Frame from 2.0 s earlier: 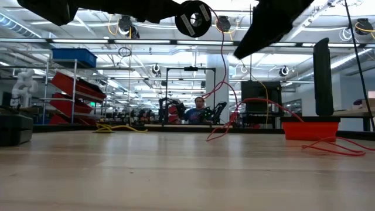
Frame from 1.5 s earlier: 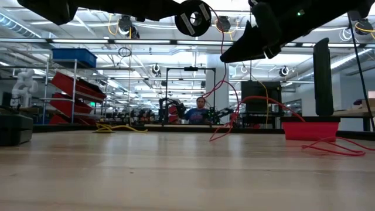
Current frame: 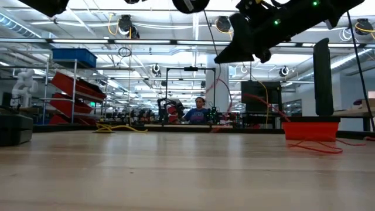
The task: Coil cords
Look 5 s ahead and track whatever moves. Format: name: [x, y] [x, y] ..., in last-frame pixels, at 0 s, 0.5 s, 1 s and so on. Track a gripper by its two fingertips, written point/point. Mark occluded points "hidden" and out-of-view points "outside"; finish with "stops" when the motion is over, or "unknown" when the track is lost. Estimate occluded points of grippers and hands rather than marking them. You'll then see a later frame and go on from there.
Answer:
black spool: [191, 1] [194, 14] [194, 24] [193, 13] [195, 19] stops
red cord: [258, 108] [222, 113] [213, 116] [218, 116] [223, 116] [225, 120] [229, 119] [234, 115] [236, 114] [236, 114] [242, 114]
robot's left gripper: outside outside [187, 11]/[187, 11] [186, 6]/[186, 6] [187, 8]/[187, 8] stops
robot's right gripper: [217, 63]/[217, 63] [192, 53]/[192, 53] [179, 57]/[179, 58] [197, 84]/[201, 84] [203, 99]/[208, 98] [217, 108]/[219, 107] [233, 119]/[233, 119] [278, 122]/[278, 122] [253, 95]/[258, 94] [249, 115]/[254, 115] [262, 118]/[263, 118]

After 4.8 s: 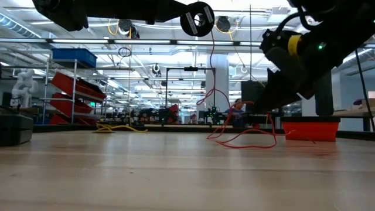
red cord: [237, 114] [249, 114] [236, 75] [222, 36] [240, 60] [266, 101] [271, 109] [282, 97] [277, 68] [217, 3] [246, 27]
robot's right gripper: [254, 112]/[257, 112] [288, 134]/[288, 134] outside outside outside [279, 78]/[279, 77] [249, 100]/[251, 98] [249, 100]/[251, 99] [347, 110]/[347, 110] outside outside

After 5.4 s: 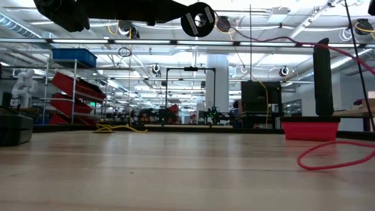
red cord: [328, 100] [328, 100] [327, 102] [327, 104] [327, 104] [327, 104] [304, 31] [301, 26] [311, 57] [315, 72] [309, 112]
robot's right gripper: outside outside outside outside outside outside outside outside outside outside [353, 24]/[351, 44]

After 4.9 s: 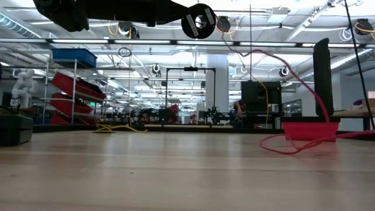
black spool: [199, 21] [199, 21] [199, 22] [199, 22] [199, 22] [200, 19] [199, 28] [199, 33] [200, 30] [201, 27] [201, 26]
red cord: [309, 111] [309, 113] [309, 114] [309, 115] [309, 115] [280, 114] [271, 106] [268, 85] [281, 83] [282, 89] [277, 99]
robot's left gripper: [191, 12]/[191, 12] [191, 12]/[191, 12] [191, 12]/[191, 12] [191, 13]/[191, 13] [191, 13]/[191, 13] [193, 10]/[193, 10] [193, 19]/[193, 19] [192, 23]/[192, 23] [192, 22]/[192, 22] [194, 14]/[194, 14] [193, 13]/[193, 13]
robot's right gripper: outside [269, 47]/[274, 56] [242, 67]/[247, 71] [242, 77]/[244, 78] [241, 75]/[241, 75] [213, 72]/[213, 72] [194, 50]/[194, 50] [206, 18]/[206, 18] [237, 19]/[237, 19] [224, 47]/[224, 47] [206, 57]/[206, 57]

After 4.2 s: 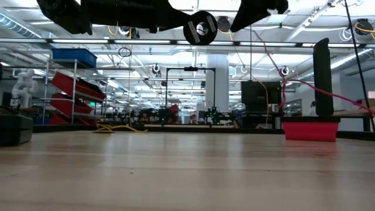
black spool: [200, 28] [201, 27] [201, 26] [201, 25] [201, 25] [201, 24] [201, 25] [201, 33] [200, 38] stops
red cord: [286, 82] [280, 93] [274, 104] [270, 113] [275, 113] [274, 116] [270, 122] [263, 125] [266, 119] [279, 117] [278, 118]
robot's left gripper: [193, 20]/[193, 20] [194, 10]/[194, 10] [193, 16]/[193, 16] [193, 17]/[193, 17] [193, 17]/[193, 17] [193, 17]/[193, 17] [193, 16]/[193, 16] [195, 25]/[195, 25] stops
robot's right gripper: [234, 30]/[234, 30] [210, 49]/[210, 49] [210, 58]/[211, 58] [225, 57]/[227, 58] [230, 56]/[231, 57] [234, 62]/[235, 62] [216, 72]/[216, 72] [196, 45]/[196, 45] [213, 27]/[213, 27] [226, 26]/[226, 26] [235, 35]/[235, 35]

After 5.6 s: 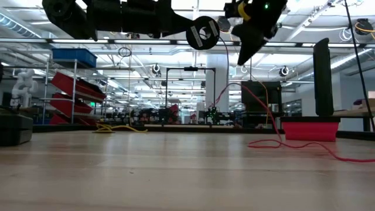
black spool: [203, 33] [202, 34] [202, 35] [202, 36] [202, 35] [202, 35] [202, 30] [200, 17] [196, 2] stops
red cord: [272, 120] [272, 120] [272, 120] [272, 120] [272, 120] [272, 120] [275, 119] [282, 116] [296, 112] [310, 111] [290, 121]
robot's left gripper: [195, 24]/[195, 24] [195, 27]/[195, 27] [195, 27]/[195, 27] [195, 27]/[195, 27] [195, 27]/[195, 27] [195, 27]/[195, 27] [195, 27]/[195, 27] [192, 5]/[192, 5] outside outside outside
robot's right gripper: [241, 63]/[241, 63] [241, 80]/[242, 79] [233, 77]/[235, 77] [236, 95]/[238, 95] [237, 93]/[238, 93] [238, 82]/[240, 83] [239, 87]/[240, 87] [260, 96]/[260, 96] [300, 100]/[300, 100] outside outside

